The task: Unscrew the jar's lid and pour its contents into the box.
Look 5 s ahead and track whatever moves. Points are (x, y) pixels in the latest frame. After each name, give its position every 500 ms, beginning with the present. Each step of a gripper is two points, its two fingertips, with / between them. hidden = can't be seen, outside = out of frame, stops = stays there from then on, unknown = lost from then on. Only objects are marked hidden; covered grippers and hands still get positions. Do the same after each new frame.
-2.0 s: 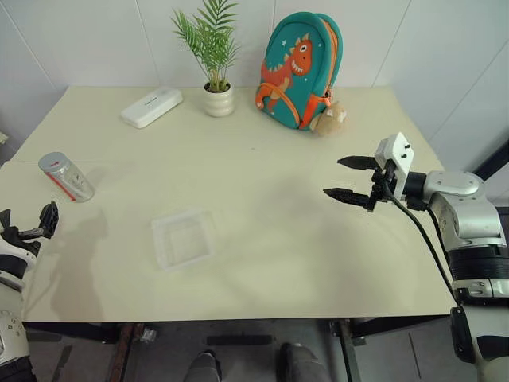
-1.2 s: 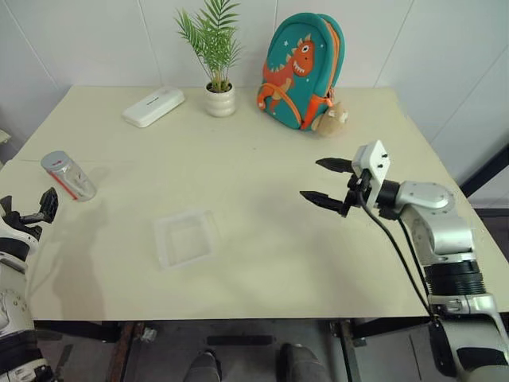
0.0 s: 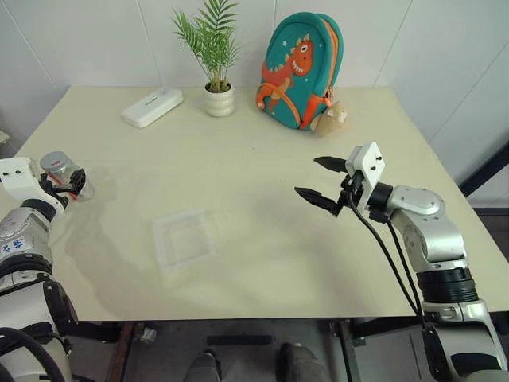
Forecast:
silver can-shaped jar: (68, 177) (68, 177) (72, 176) (97, 172) (147, 167) (188, 178) (209, 209) (208, 201) stops
gray round lid with red mark: (52, 162) (54, 161) (58, 160) (83, 156) (136, 150) (180, 159) (205, 192) (203, 185) stops
left gripper: (83, 169)/(44, 172) (80, 168)/(45, 171) (80, 168)/(50, 169) (102, 168)/(78, 165) (151, 168)/(134, 158) (192, 182)/(177, 167) (213, 215)/(200, 195) (212, 208)/(198, 189) (212, 211)/(199, 191) stops
right gripper: (294, 187)/(313, 159) (296, 185)/(315, 157) (297, 182)/(317, 154) (297, 179)/(317, 151) (290, 175)/(311, 145) (262, 165)/(288, 134) (227, 166)/(256, 133) (199, 185)/(230, 151) (188, 198)/(215, 160) (187, 198)/(213, 162) (185, 197)/(208, 165)

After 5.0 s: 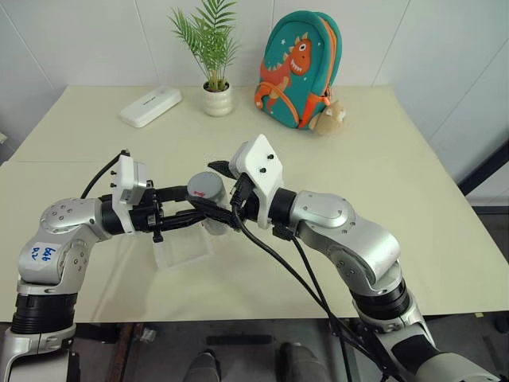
right gripper: (185, 197)/(208, 165) (188, 197)/(204, 169) (196, 205)/(204, 171) (192, 202)/(201, 165) (188, 199)/(199, 158) (183, 197)/(196, 156) (177, 193)/(194, 152) (189, 190)/(207, 150) (218, 188)/(234, 146) (178, 181)/(200, 144) (174, 179)/(198, 144)

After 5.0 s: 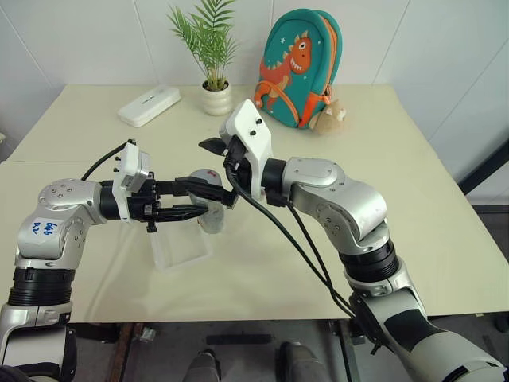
right gripper: (174, 179)/(198, 144) (171, 187)/(194, 151) (178, 188)/(200, 154) (204, 193)/(224, 158) (198, 192)/(220, 157) (183, 190)/(205, 155) (170, 189)/(192, 154) (183, 190)/(203, 154) (196, 192)/(216, 154) (199, 193)/(218, 154) (182, 197)/(201, 160)

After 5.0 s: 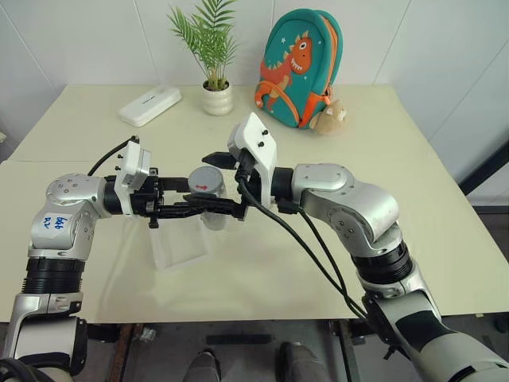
silver can-shaped jar: (210, 200) (210, 200) (212, 203) (215, 206) (173, 183) (144, 173) (146, 181) (151, 183) (177, 177) (183, 160) (157, 166)
gray round lid with red mark: (206, 181) (206, 181) (212, 164) (218, 146) (276, 196) (308, 228) stops
small brown pellet: hidden hidden hidden hidden hidden hidden hidden hidden hidden (162, 232) (172, 235)
left gripper: (211, 208)/(200, 185) (211, 208)/(200, 185) (213, 210)/(204, 187) (215, 213)/(207, 190) (175, 190)/(162, 171) (147, 178)/(132, 166) (148, 176)/(139, 184) (154, 172)/(147, 195) (184, 183)/(176, 186) (188, 171)/(180, 175) (163, 173)/(149, 176)
right gripper: (182, 197)/(201, 160) (180, 189)/(197, 155) (187, 171)/(203, 140) (195, 154)/(208, 126) (258, 197)/(274, 179) (295, 230)/(313, 214) (301, 236)/(310, 208) (301, 238)/(303, 201) (282, 229)/(282, 193) (272, 228)/(273, 192) (275, 226)/(276, 189)

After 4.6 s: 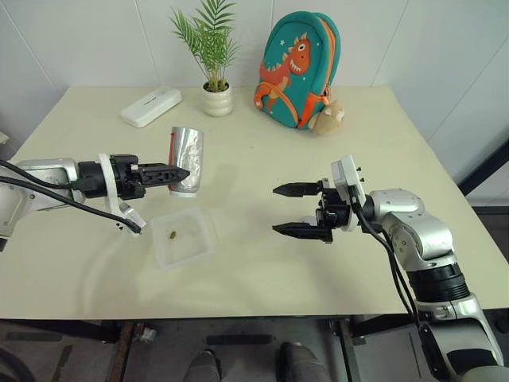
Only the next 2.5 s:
silver can-shaped jar: (186, 162) (150, 166) (114, 170) (89, 177) (107, 194) (106, 195)
left gripper: (191, 174)/(182, 177) (156, 173)/(140, 176) (120, 173)/(99, 174) (97, 176)/(69, 177) (121, 193)/(87, 193) (104, 202)/(63, 197)
right gripper: (271, 228)/(272, 191) (276, 225)/(277, 189) (281, 222)/(282, 186) (284, 221)/(286, 185) (281, 223)/(282, 187) (280, 221)/(281, 185)

